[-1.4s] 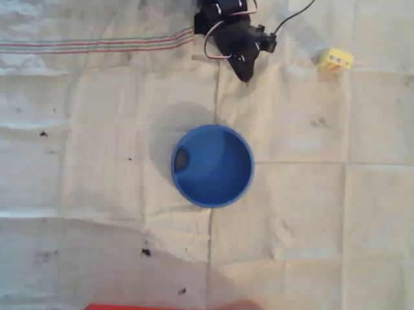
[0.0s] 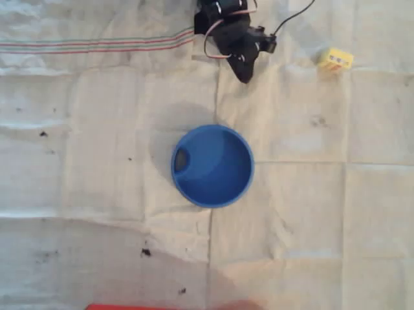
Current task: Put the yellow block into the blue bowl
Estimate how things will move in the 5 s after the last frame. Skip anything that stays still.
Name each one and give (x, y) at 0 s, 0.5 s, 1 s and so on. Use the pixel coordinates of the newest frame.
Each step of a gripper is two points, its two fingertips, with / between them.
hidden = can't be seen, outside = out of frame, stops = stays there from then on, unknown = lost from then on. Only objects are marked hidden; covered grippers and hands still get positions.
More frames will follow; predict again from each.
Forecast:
yellow box: (335, 61) (335, 61) (335, 61) (335, 61) (335, 61) (335, 61) (335, 61) (335, 61) (335, 61) (334, 65) (334, 71)
gripper: (243, 83)/(243, 83) (256, 83)/(256, 83) (315, 92)/(315, 92) (337, 75)/(337, 75) (311, 59)/(315, 54) (308, 62)/(324, 40) (319, 67)/(333, 46) (319, 65)/(331, 44) (320, 64)/(331, 44) (329, 71)/(334, 62) (331, 71)/(334, 67)

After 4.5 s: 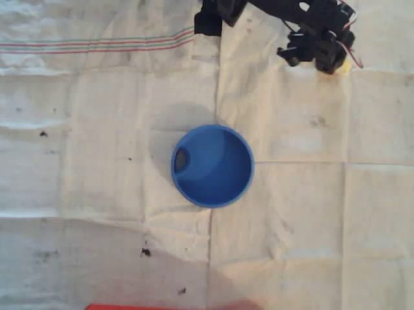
yellow box: (334, 65) (334, 71) (336, 103) (280, 126) (224, 150) (202, 167) (211, 172) (219, 169) (224, 165) stops
gripper: (329, 71)/(334, 62) (331, 71)/(334, 67) (325, 100)/(330, 97) (263, 136)/(269, 136) (208, 149)/(213, 151) (198, 158)/(203, 160) (197, 165)/(220, 175) (211, 126)/(228, 133) (239, 73)/(239, 73) (250, 64)/(250, 64) (249, 78)/(249, 78)

